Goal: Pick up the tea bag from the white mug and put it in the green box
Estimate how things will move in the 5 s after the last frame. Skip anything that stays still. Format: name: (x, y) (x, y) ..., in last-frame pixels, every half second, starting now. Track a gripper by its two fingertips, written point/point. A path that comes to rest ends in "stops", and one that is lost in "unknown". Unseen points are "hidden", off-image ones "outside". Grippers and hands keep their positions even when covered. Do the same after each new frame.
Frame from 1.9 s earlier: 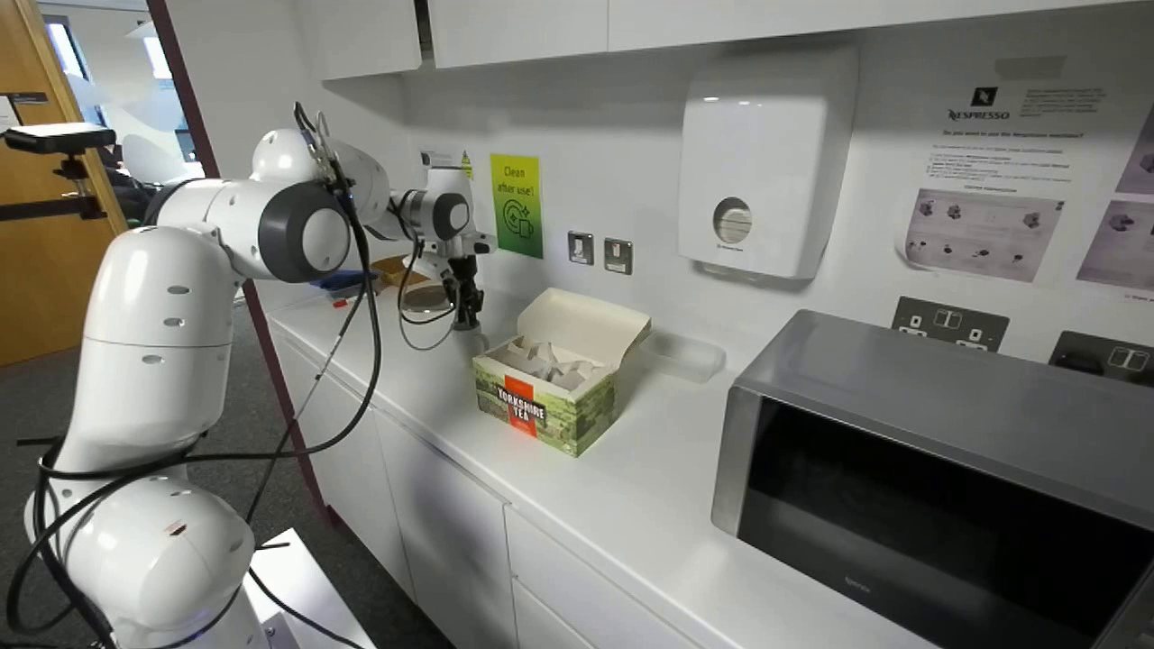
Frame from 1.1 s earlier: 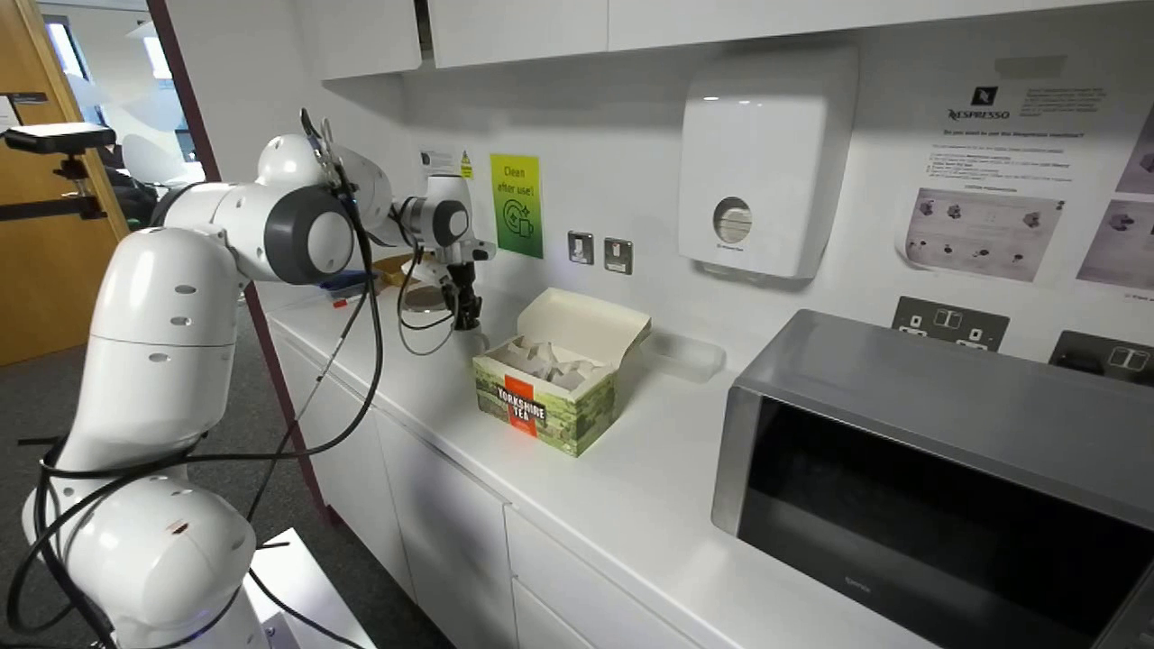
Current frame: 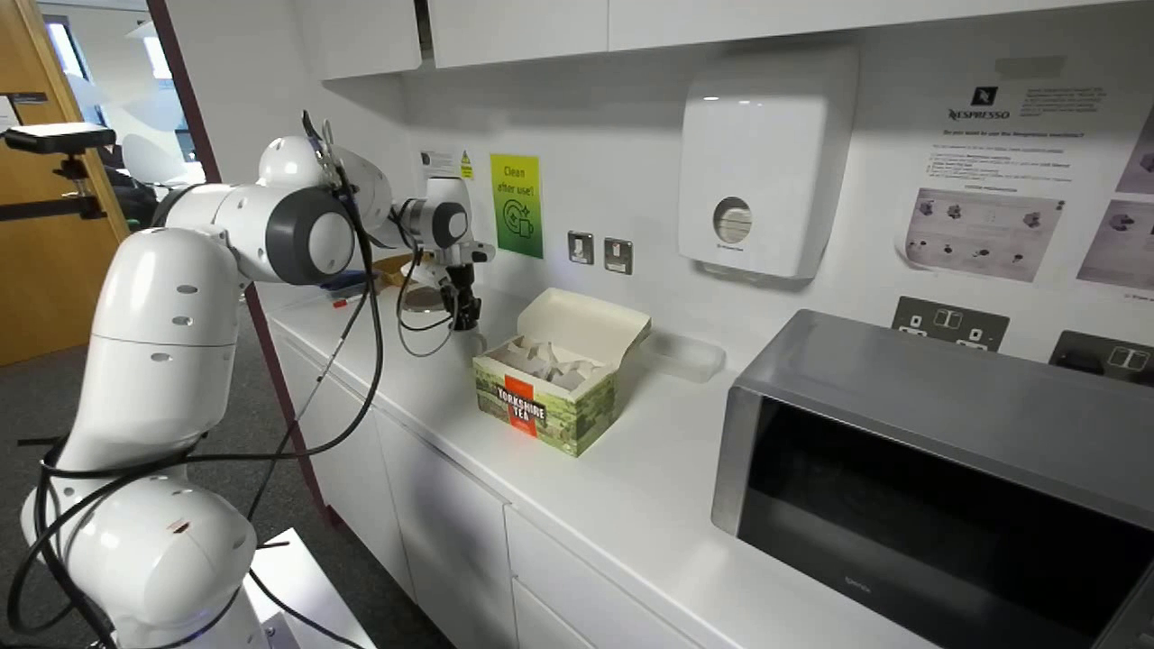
white tea bag: hidden hidden hidden hidden hidden (458, 324) (457, 318) (452, 307) (446, 295) (464, 295) (527, 319)
gripper: (470, 336)/(460, 331) (468, 338)/(460, 334) (470, 342)/(460, 337) (465, 342)/(464, 341) (463, 339)/(463, 339) (456, 321)/(456, 321) (454, 311)/(454, 311) (448, 285)/(448, 285) (437, 269)/(437, 269) (456, 291)/(456, 291) (531, 312)/(531, 312)

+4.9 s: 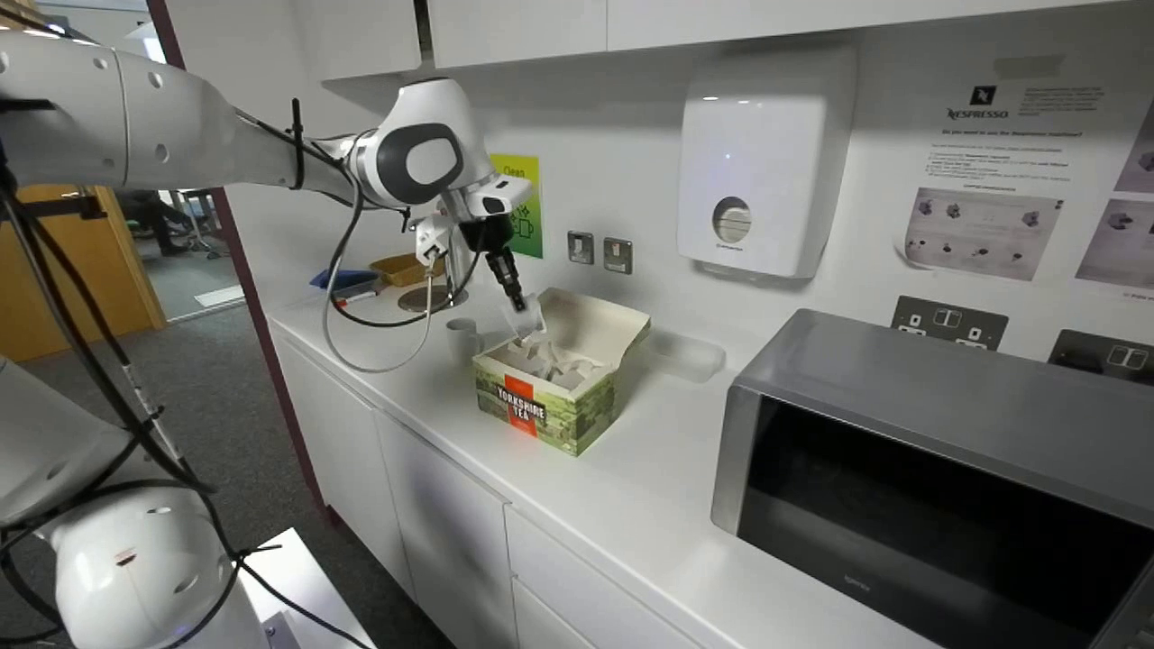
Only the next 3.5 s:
white tea bag: (523, 317) (547, 328) (550, 344) (553, 338) (538, 339) (527, 353) stops
gripper: (523, 311)/(523, 311) (549, 324)/(549, 323) (549, 341)/(548, 340) (554, 333)/(554, 333) (538, 330)/(538, 329) (529, 353)/(529, 353) (519, 358)/(513, 350) (488, 325)/(473, 309)

